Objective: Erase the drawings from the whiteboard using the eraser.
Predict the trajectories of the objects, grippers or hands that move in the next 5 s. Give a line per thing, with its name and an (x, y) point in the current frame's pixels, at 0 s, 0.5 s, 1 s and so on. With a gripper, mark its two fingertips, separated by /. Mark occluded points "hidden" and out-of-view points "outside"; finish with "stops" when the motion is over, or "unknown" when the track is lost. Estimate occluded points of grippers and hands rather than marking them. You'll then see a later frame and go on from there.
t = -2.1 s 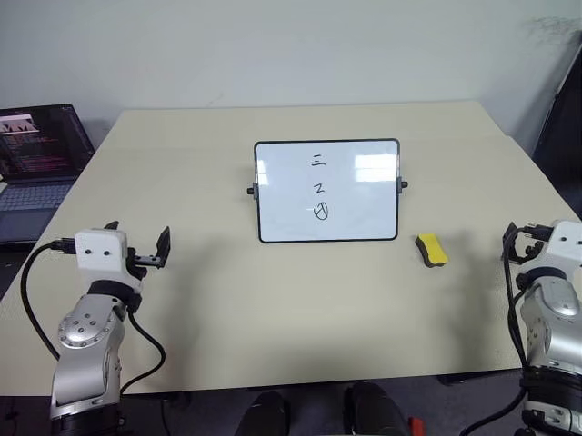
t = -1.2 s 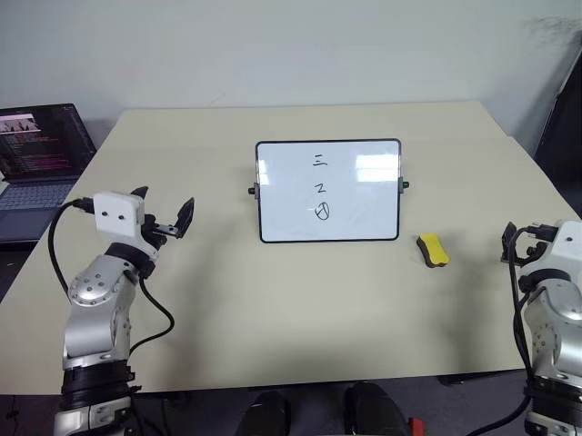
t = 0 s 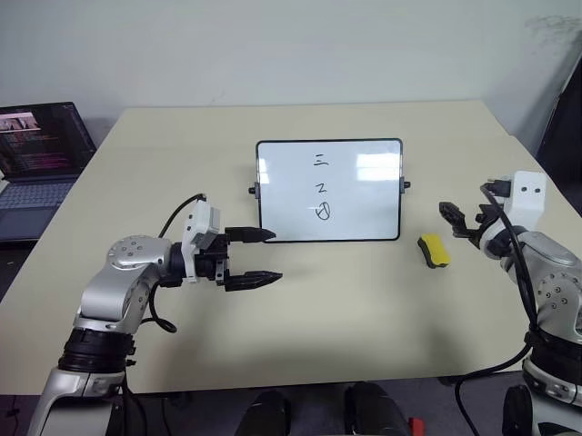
yellow and black eraser: (432, 250) (432, 250) (432, 250) (432, 250) (431, 249) (433, 246) (419, 223) (393, 188) (366, 153) (355, 140) (352, 134)
left gripper: (276, 235)/(283, 275) (283, 236)/(286, 277) (286, 231)/(290, 272) (284, 232)/(288, 274) (284, 229)/(289, 271) (285, 224)/(290, 267) (282, 220)/(292, 259) (276, 214)/(294, 246) (271, 208)/(297, 234) (271, 204)/(299, 229) (271, 198)/(300, 224)
right gripper: (440, 203)/(487, 200) (422, 224)/(469, 220) (411, 237)/(456, 233) (407, 243)/(450, 239) (410, 241)/(447, 238) (418, 237)/(440, 235) (405, 215)/(426, 212) (379, 182)/(399, 178) (353, 149)/(373, 144) (340, 135)/(361, 130) (336, 128)/(358, 123)

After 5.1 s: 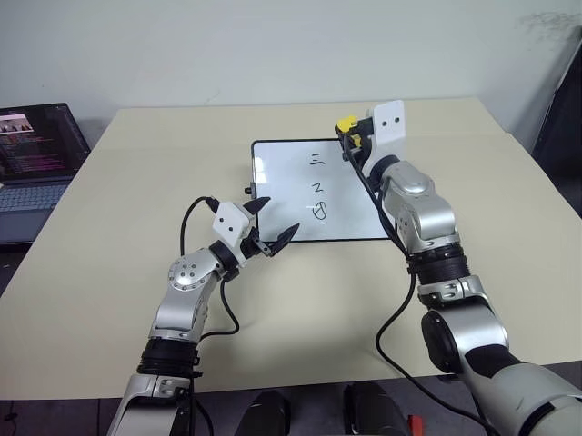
yellow and black eraser: (351, 133) (344, 138) (331, 149) (325, 151) (322, 149) (310, 162) (310, 154) (318, 151) (320, 160) (312, 164) (320, 148)
left gripper: (271, 197)/(300, 223) (273, 196)/(302, 222) (271, 195)/(300, 221) (268, 196)/(298, 220) (267, 194)/(296, 219) (262, 193)/(292, 218) stops
right gripper: (336, 127)/(357, 122) (328, 134)/(350, 128) (316, 147)/(336, 139) (311, 151)/(330, 142) (308, 149)/(327, 140) (295, 162)/(313, 152) (293, 152)/(313, 144) (302, 151)/(321, 142) (306, 161)/(324, 150) (297, 165)/(315, 155) (304, 147)/(323, 138)

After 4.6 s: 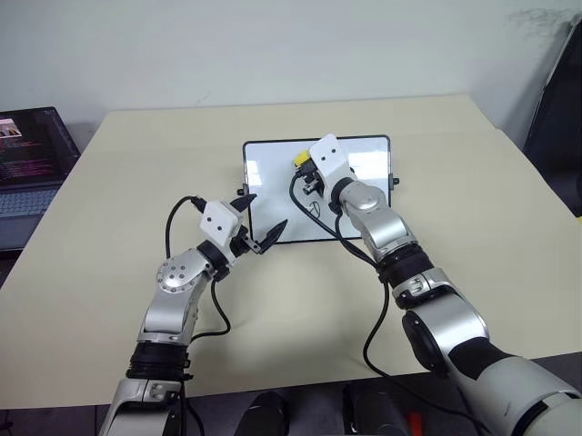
yellow and black eraser: (311, 164) (322, 144) (322, 155) (317, 161) (311, 164) (316, 163) (328, 161) (331, 160) (343, 176) (355, 191) (360, 197)
right gripper: (296, 166)/(314, 155) (306, 143)/(326, 134) (307, 155)/(326, 145) (302, 162)/(321, 151) (296, 165)/(314, 154) (301, 164)/(319, 154) (315, 162)/(333, 151) (317, 161)/(336, 150) (329, 175)/(348, 166) (340, 189)/(360, 183) (345, 194)/(365, 188)

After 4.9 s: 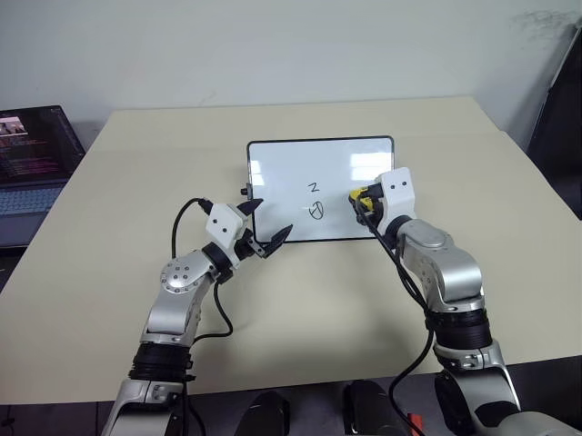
yellow and black eraser: (365, 200) (341, 183) (325, 174) (321, 184) (320, 197) (326, 187) (330, 185) (329, 193) (332, 192) (344, 197) (369, 226)
left gripper: (264, 199)/(293, 224) (263, 201)/(292, 226) (260, 203)/(290, 227) (254, 205)/(284, 229) (249, 205)/(281, 229) (251, 201)/(283, 225) (253, 198)/(284, 223) (253, 198)/(285, 223) (253, 198)/(285, 224) (253, 200)/(285, 225) (256, 203)/(287, 228)
right gripper: (349, 197)/(370, 192) (326, 183)/(345, 174) (310, 175)/(328, 164) (307, 187)/(323, 174) (306, 200)/(322, 187) (312, 190)/(329, 177) (315, 187)/(332, 174) (315, 195)/(331, 183) (317, 194)/(334, 182) (329, 198)/(347, 187) (352, 224)/(372, 216)

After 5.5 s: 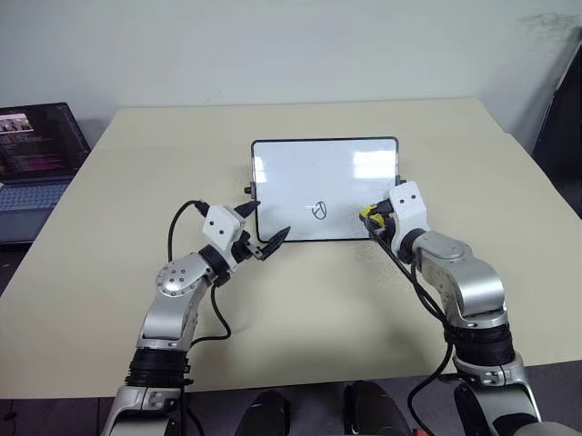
yellow and black eraser: (376, 218) (340, 187) (331, 191) (327, 204) (326, 215) (332, 212) (341, 201) (331, 216) (332, 216) (340, 203) (328, 215)
right gripper: (359, 215)/(379, 208) (325, 187)/(343, 176) (316, 194)/(333, 181) (313, 207)/(329, 194) (312, 219)/(327, 205) (317, 215)/(333, 202) (326, 203)/(343, 191) (316, 219)/(332, 206) (318, 219)/(334, 205) (325, 205)/(341, 193) (313, 218)/(329, 205)

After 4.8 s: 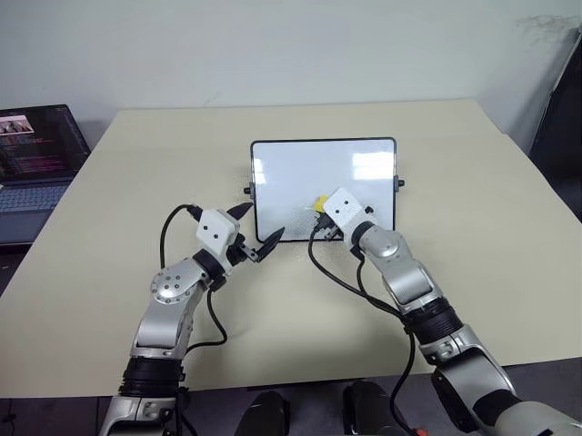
yellow and black eraser: (329, 210) (326, 223) (334, 221) (338, 215) (338, 216) (339, 214) (340, 212) (339, 209) (337, 204) (336, 211) (337, 224)
right gripper: (315, 213)/(331, 200) (311, 226)/(326, 213) (318, 226)/(339, 206) (319, 219)/(349, 191) (317, 215)/(347, 191) (321, 215)/(348, 195) (324, 212)/(345, 199) (324, 209)/(343, 198) (322, 206)/(339, 194) (321, 214)/(337, 201) (323, 228)/(338, 214)

